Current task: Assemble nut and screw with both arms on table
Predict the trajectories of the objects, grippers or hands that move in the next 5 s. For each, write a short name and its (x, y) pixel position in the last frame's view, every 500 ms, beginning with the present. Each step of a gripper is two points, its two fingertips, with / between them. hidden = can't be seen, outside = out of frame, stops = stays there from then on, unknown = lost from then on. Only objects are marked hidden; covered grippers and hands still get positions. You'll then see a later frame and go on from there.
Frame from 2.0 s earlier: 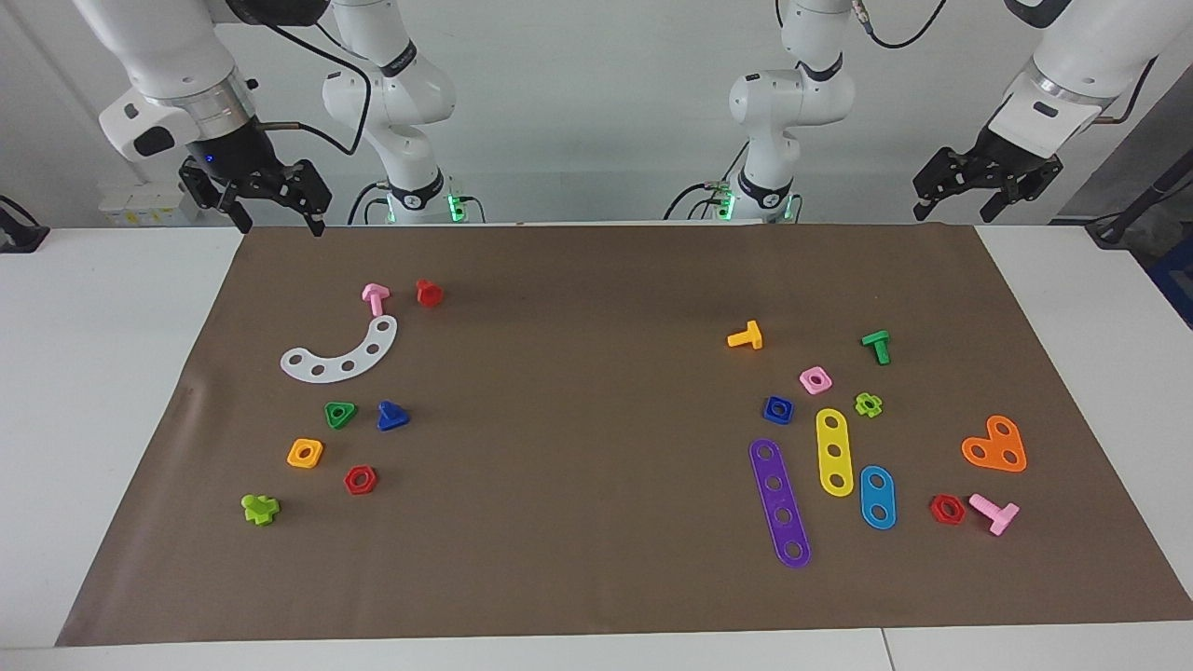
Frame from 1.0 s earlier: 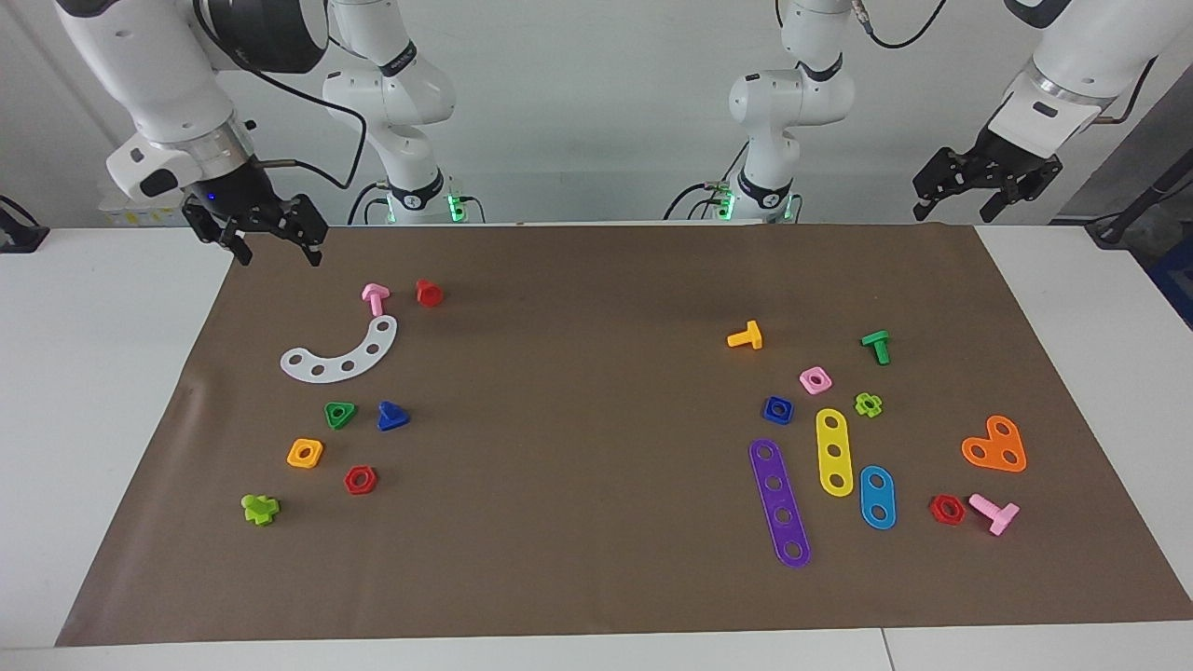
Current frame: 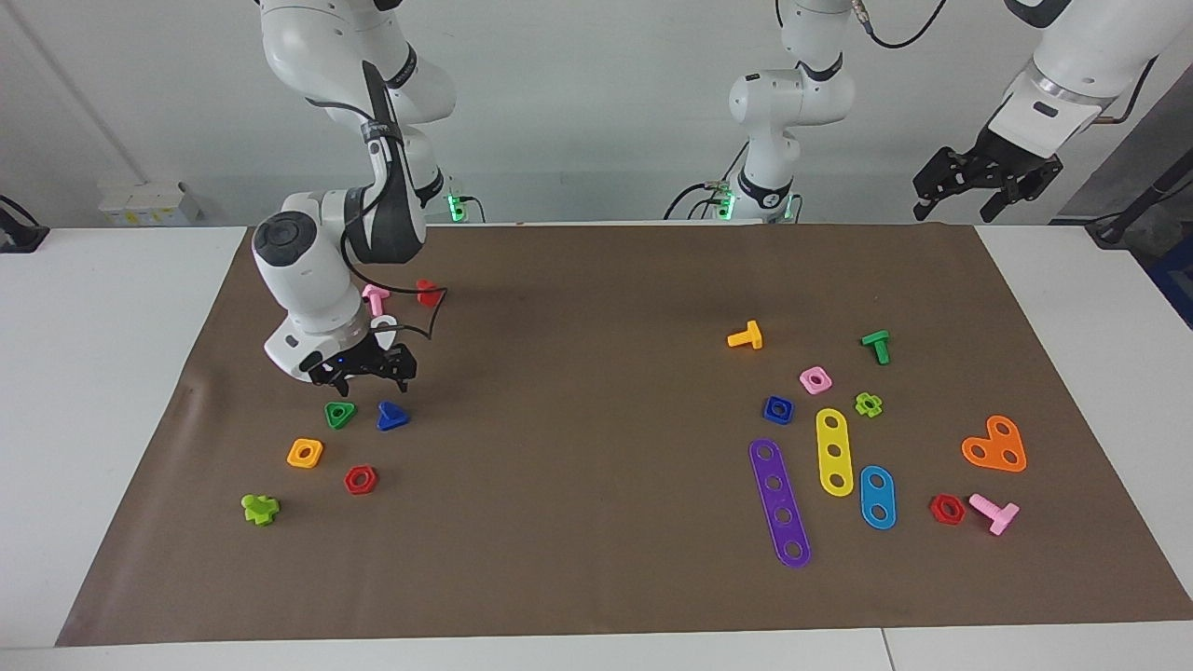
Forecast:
blue triangular-head screw: (391, 416) (391, 416) (391, 416) (391, 416) (388, 417) (396, 407) (457, 391) (572, 390) (615, 391) (609, 396) (608, 397)
robot's right gripper: (347, 392)/(402, 388) (358, 411)/(410, 406) (369, 413)/(402, 409) (376, 413)/(397, 411) (382, 413)/(392, 411) (366, 399)/(378, 398) (451, 379)/(463, 378) (565, 387)/(576, 387) (609, 388)/(620, 388) (595, 389)/(620, 390) (564, 381)/(618, 385)

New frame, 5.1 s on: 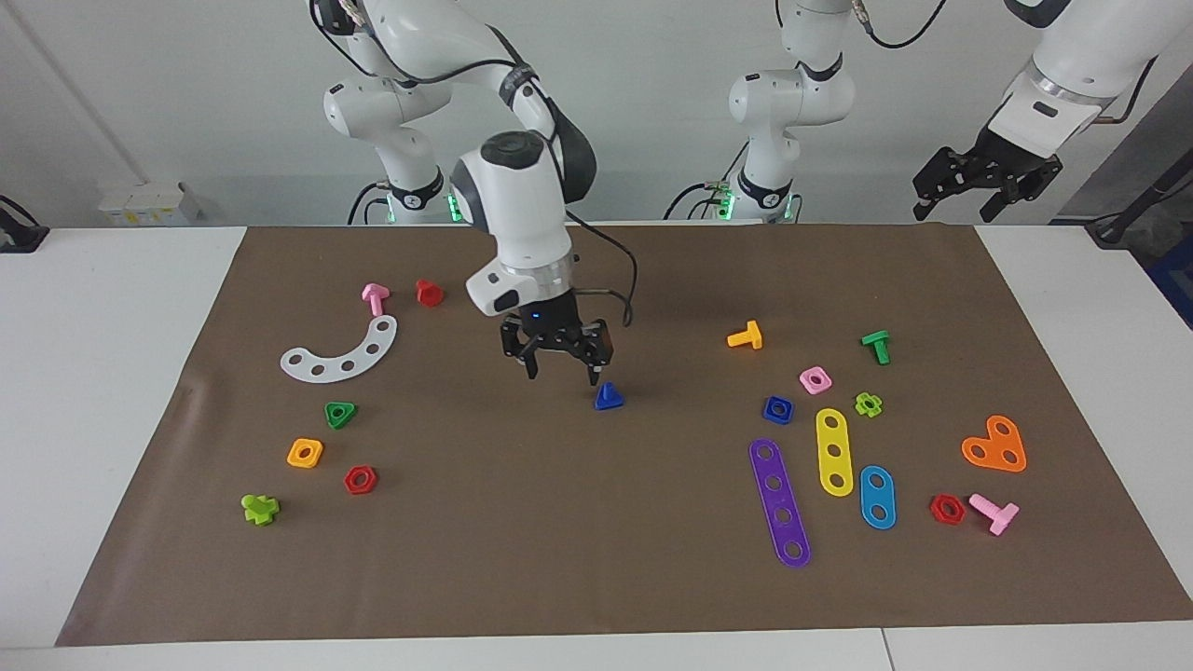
robot's left gripper: (923, 214)/(986, 215) (923, 214)/(986, 215) (923, 214)/(986, 215) (923, 214)/(986, 215) (923, 214)/(986, 215) (921, 211)/(983, 211) (899, 243)/(963, 246) (846, 330)/(907, 335) (790, 380)/(845, 389) (750, 398)/(802, 409) (750, 407)/(801, 418)
robot's right gripper: (535, 376)/(591, 382) (368, 343)/(428, 352) (248, 291)/(315, 294) (225, 256)/(292, 256) (239, 260)/(305, 260) (239, 260)/(306, 259) (248, 257)/(313, 257) stops

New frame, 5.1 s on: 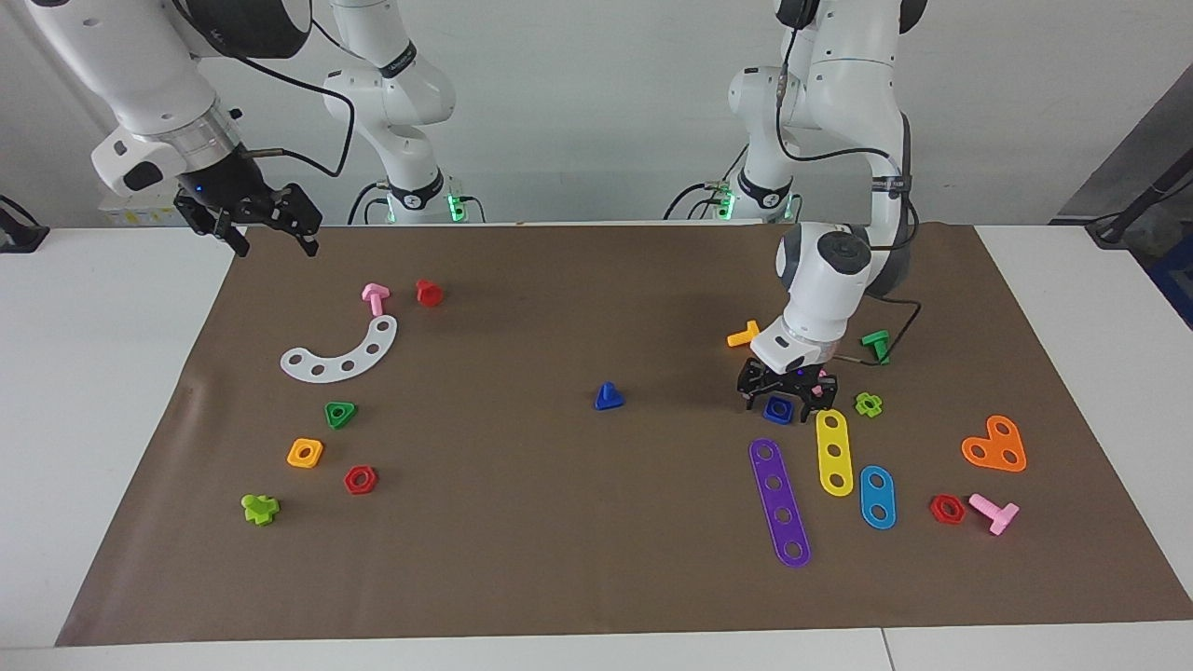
blue square nut: (777, 410) (777, 410) (774, 409) (734, 405) (653, 392) (618, 388) (610, 386) stops
robot's left gripper: (751, 407)/(802, 418) (762, 411)/(796, 418) (767, 415)/(794, 420) (721, 408)/(750, 412) (633, 397)/(661, 399) (606, 394)/(632, 395) (596, 392)/(622, 394) (597, 393)/(622, 395) (590, 387)/(640, 389) (663, 379)/(716, 375) (785, 350)/(843, 350)

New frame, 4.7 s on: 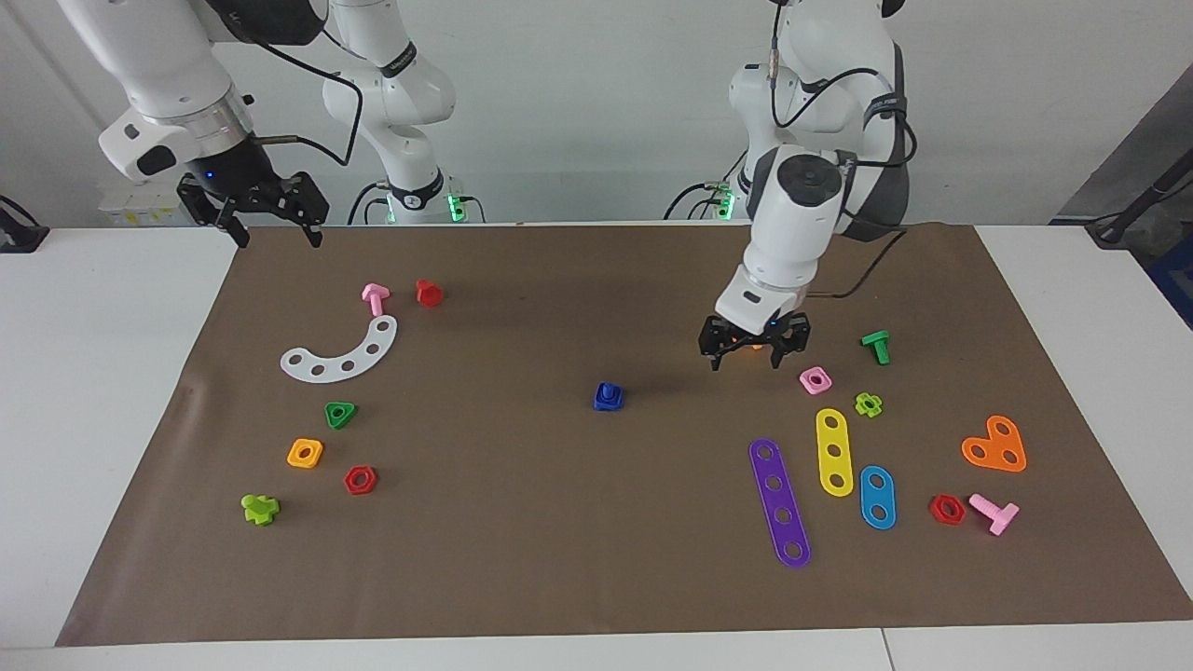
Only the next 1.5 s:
robot's left gripper: (716, 367)/(771, 364) (841, 329)/(900, 330) (932, 252)/(999, 253) (940, 240)/(1006, 242)

